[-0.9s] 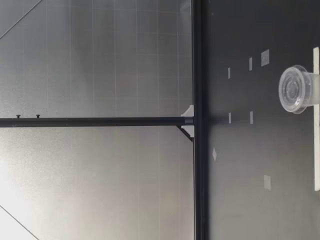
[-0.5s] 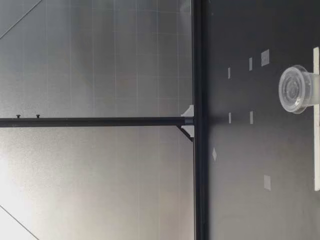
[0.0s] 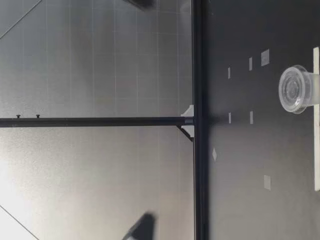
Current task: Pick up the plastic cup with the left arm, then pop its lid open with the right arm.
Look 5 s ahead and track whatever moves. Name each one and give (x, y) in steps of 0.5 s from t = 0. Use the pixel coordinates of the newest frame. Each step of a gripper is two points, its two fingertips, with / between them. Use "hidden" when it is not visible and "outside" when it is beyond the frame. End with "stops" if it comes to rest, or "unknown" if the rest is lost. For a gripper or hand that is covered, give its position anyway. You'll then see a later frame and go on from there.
translucent plastic cup: (303, 89) (303, 89) (303, 89) (303, 89) (303, 82) (308, 83) (243, 99) (178, 116) (145, 127) (134, 134) (137, 136)
clear round plastic lid: (294, 89) (294, 89) (294, 89) (294, 89) (293, 75) (305, 68) (237, 89) (169, 110) (134, 123) (122, 129) (215, 147)
left gripper: (152, 215)/(147, 214) (243, 161)/(238, 158) (285, 137)/(270, 135) (317, 115)/(294, 116) (318, 101)/(298, 105) (319, 92)/(298, 97) (258, 107)/(243, 109) (197, 122)/(187, 121) (165, 128)/(161, 128) (152, 129)/(154, 130) (154, 127)/(157, 128)
right gripper: (151, 6)/(146, 7) (246, 59)/(242, 60) (267, 69)/(262, 70) (282, 78)/(278, 79) (298, 61)/(293, 63) (300, 65)/(295, 67) (260, 49)/(256, 51) (221, 33)/(217, 34) (172, 53)/(188, 56) (117, 97)/(165, 103) (56, 88)/(114, 104)

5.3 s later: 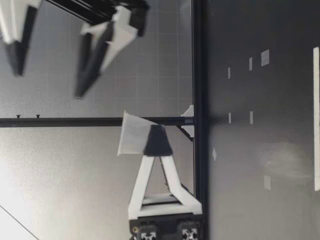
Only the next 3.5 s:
translucent plastic cup: (140, 136) (146, 129) (147, 127) stops
clear round plastic lid: (286, 160) (294, 156) stops
left gripper: (157, 125)/(160, 127) (165, 120)/(168, 121) (167, 118)/(170, 119) stops
right gripper: (18, 76)/(79, 97) (101, 61)/(98, 61) (103, 58)/(100, 58) (103, 58)/(100, 58) (105, 57)/(101, 57) stops

